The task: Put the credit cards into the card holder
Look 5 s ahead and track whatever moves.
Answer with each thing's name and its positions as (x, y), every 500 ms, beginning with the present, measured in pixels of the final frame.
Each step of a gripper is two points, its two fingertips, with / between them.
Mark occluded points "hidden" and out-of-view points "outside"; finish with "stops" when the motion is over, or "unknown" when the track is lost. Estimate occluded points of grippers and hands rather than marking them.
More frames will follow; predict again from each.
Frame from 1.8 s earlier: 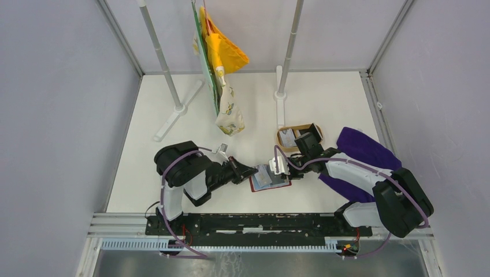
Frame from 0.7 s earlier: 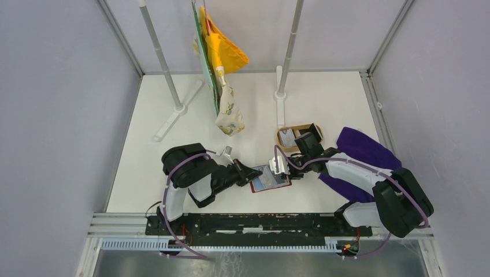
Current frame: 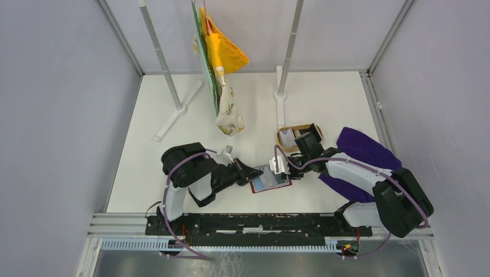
robot's right gripper: (282, 178)/(281, 171) (282, 177)/(281, 170) (282, 177)/(281, 170) (282, 177)/(281, 170) (282, 177)/(280, 170) (282, 176)/(280, 169) (282, 176)/(280, 169) (280, 179)/(278, 172) (262, 187)/(262, 187) (264, 184)/(264, 184) (273, 178)/(273, 178)

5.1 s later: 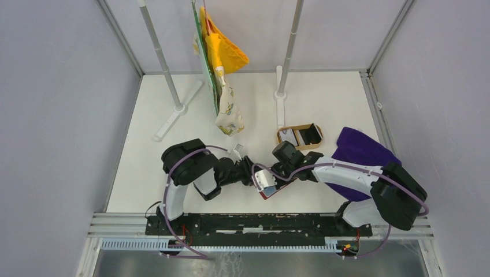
robot's left gripper: (269, 177)/(271, 174) (267, 171)/(269, 170) (247, 161)/(256, 164) (232, 174)/(243, 177) (231, 175)/(243, 176) (233, 170)/(245, 174) (232, 166)/(245, 169) (235, 164)/(248, 168) (238, 165)/(251, 169) stops
robot's right gripper: (274, 178)/(274, 178) (291, 161)/(291, 158) (300, 174)/(299, 161) (303, 177)/(302, 162) (303, 181)/(302, 168) (295, 136)/(299, 122) (291, 133)/(299, 127) (290, 136)/(298, 134) (288, 137)/(295, 136) (286, 138)/(290, 137) (284, 137)/(287, 138)

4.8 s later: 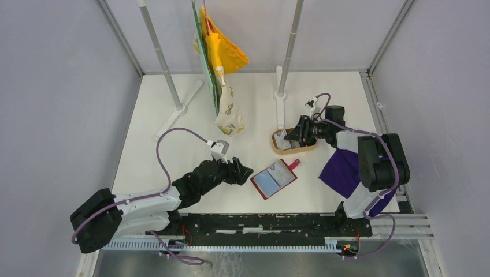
robot's right gripper: (284, 138)/(288, 138) (283, 139)/(285, 140) (281, 141)/(283, 142) (279, 144)/(282, 144) (276, 143)/(280, 143) (276, 142)/(280, 142) (279, 141)/(282, 141) (279, 142)/(282, 142) (277, 143)/(280, 143) (281, 142)/(281, 142) (283, 140)/(284, 141)

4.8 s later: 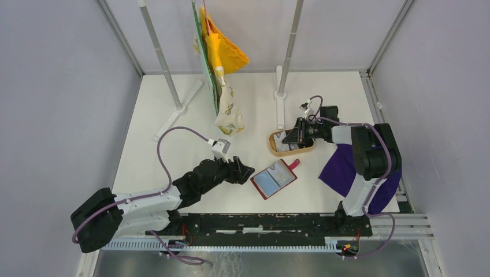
black credit card: (302, 140) (297, 139) (294, 138) (294, 135) (296, 131) (290, 146) (281, 166) (276, 175) (274, 175) (272, 176) (270, 177)
robot's left gripper: (241, 165)/(253, 168) (241, 164)/(253, 168) (241, 164)/(253, 167) (241, 162)/(253, 166) (246, 163)/(257, 169) (252, 160)/(259, 175) (261, 170)/(267, 188) (274, 175)/(275, 178) (275, 179)/(275, 179) (269, 185)/(269, 185) (269, 184)/(269, 184)
robot's right gripper: (283, 141)/(284, 141) (283, 140)/(284, 140) (286, 140)/(286, 140) (290, 136)/(290, 136) (299, 127)/(299, 127) (287, 156)/(287, 156) (280, 171)/(280, 171) (275, 172)/(275, 172) (277, 174)/(274, 162) (275, 174)/(274, 169) (273, 177)/(273, 173)

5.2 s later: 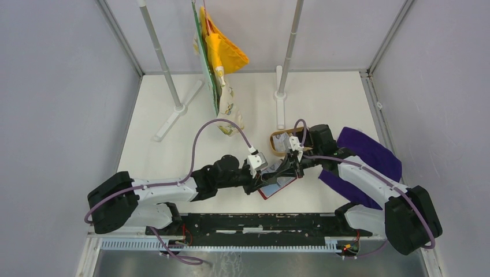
black credit card: (269, 177) (279, 161) (290, 149) (291, 148) (291, 149) (290, 150) (289, 150) (284, 154) (278, 160) (277, 162) (278, 165)
oval wooden tray: (292, 142) (292, 142) (292, 142) (296, 140) (304, 137) stops
green hanger with mint cloth: (206, 61) (206, 61) (206, 61) (206, 62) (208, 64) (208, 62) (203, 60) (200, 56) (199, 52) stops
yellow and patterned garment: (224, 70) (224, 70) (225, 69) (225, 62) (222, 61) (226, 67) (221, 70) (217, 70) (214, 69) stops
robot's left gripper: (267, 180)/(268, 183) (247, 182)/(255, 187) (264, 158)/(264, 158) (275, 149)/(275, 149) (272, 153)/(274, 154) (266, 182)/(272, 188) (269, 183)/(277, 193) (257, 183)/(261, 189) (247, 177)/(258, 184) (249, 178)/(258, 181) (253, 179)/(257, 180)
robot's right gripper: (273, 175)/(273, 175) (280, 159)/(280, 159) (294, 145)/(294, 145) (294, 145)/(294, 145) (294, 147)/(294, 147) (294, 148)/(294, 148) (293, 148)/(293, 148) (289, 151)/(289, 151) (281, 157)/(281, 157) (281, 162)/(281, 162) (282, 163)/(282, 163)

